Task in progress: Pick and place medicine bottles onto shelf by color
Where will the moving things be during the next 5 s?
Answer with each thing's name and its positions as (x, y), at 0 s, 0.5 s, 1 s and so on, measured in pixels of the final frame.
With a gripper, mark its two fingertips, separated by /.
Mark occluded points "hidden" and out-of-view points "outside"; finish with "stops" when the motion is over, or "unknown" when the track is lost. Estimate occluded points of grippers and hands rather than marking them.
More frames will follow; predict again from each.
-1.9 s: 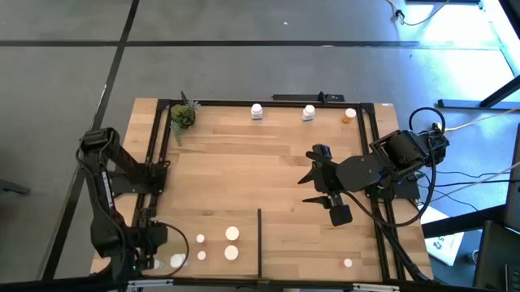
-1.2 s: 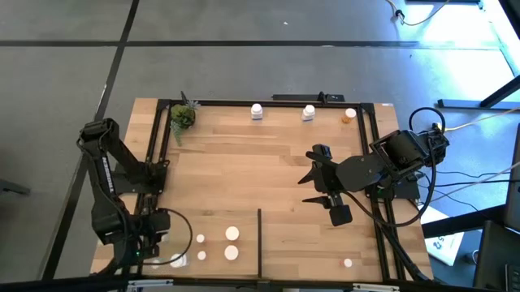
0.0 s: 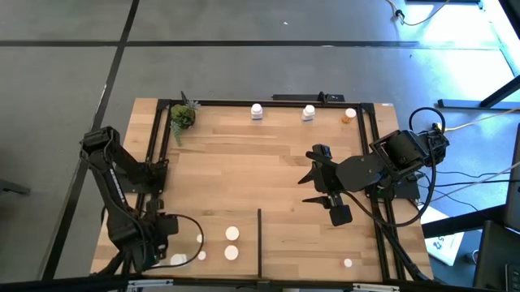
robot's left gripper: (168, 224)/(168, 233) (165, 226)/(165, 235) (169, 223)/(169, 232) (191, 199)/(193, 207) (200, 181)/(202, 189) (203, 175)/(206, 183) stops
robot's right gripper: (303, 202)/(299, 185) (303, 202)/(299, 185) (303, 201)/(299, 184) (311, 188)/(312, 173) (326, 174)/(333, 164) (334, 170)/(344, 163) (332, 168)/(342, 163) (332, 170)/(342, 165) (330, 170)/(340, 166) (332, 174)/(339, 166) (338, 180)/(342, 171)

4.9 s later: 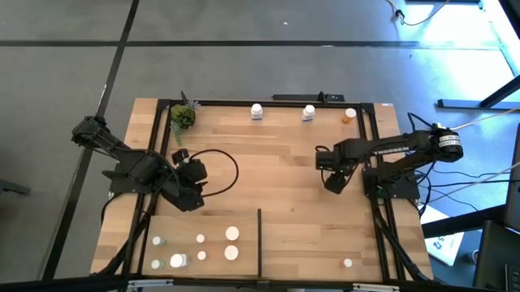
white medicine bottle: hidden hidden hidden hidden hidden (288, 161) (271, 163) stops
robot's left gripper: (205, 174)/(207, 182) (205, 174)/(207, 182) (205, 174)/(207, 182) (205, 174)/(207, 182) (205, 174)/(207, 182) (206, 172)/(209, 180) (226, 170)/(228, 179) (247, 165)/(249, 174) (260, 164)/(262, 173) stops
robot's right gripper: (338, 180)/(343, 170) (338, 180)/(341, 170) (339, 181)/(342, 171) (335, 180)/(337, 173) (320, 175)/(322, 171) (287, 166)/(289, 162) (268, 166)/(269, 160) stops

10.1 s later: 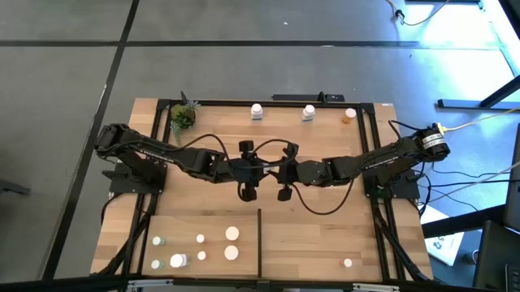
white medicine bottle: (271, 167) (271, 167) (269, 168) (258, 167) (230, 174) (201, 190) (178, 204) (168, 208) (161, 211) (161, 214) (160, 216)
robot's left gripper: (268, 164)/(268, 174) (268, 164)/(268, 171) (267, 166)/(267, 172) (260, 166)/(260, 172) (234, 171)/(234, 177) (205, 187)/(205, 194) (183, 200)/(184, 206) (169, 204)/(171, 210) (162, 211)/(164, 216) (164, 215)/(166, 220) (162, 216)/(164, 222)
robot's right gripper: (265, 169)/(266, 163) (265, 169)/(266, 164) (264, 174)/(266, 165) (267, 170)/(269, 159) (270, 179)/(271, 168) (270, 185)/(271, 174) (266, 193)/(265, 181) (262, 195)/(260, 183) (253, 198)/(250, 186) stops

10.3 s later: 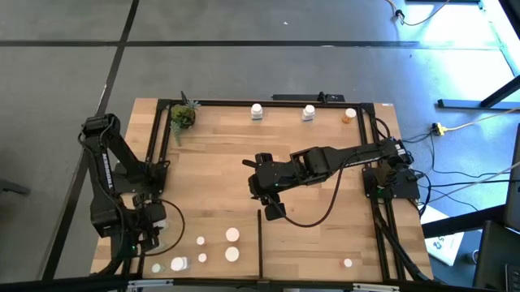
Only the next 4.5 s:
robot's left gripper: (159, 217)/(161, 228) (159, 216)/(161, 227) (157, 211)/(160, 222) (181, 194)/(184, 206) (188, 184)/(192, 196) (190, 180)/(195, 191) (191, 180)/(196, 191) (192, 179)/(198, 189) (195, 169)/(202, 178) (194, 168)/(202, 177)
robot's right gripper: (252, 198)/(250, 186) (252, 198)/(250, 186) (252, 198)/(250, 186) (252, 198)/(250, 186) (249, 191)/(247, 179) (244, 190)/(243, 178) (264, 177)/(267, 167) (271, 148)/(273, 138) (273, 122)/(273, 113) (268, 121)/(267, 112)

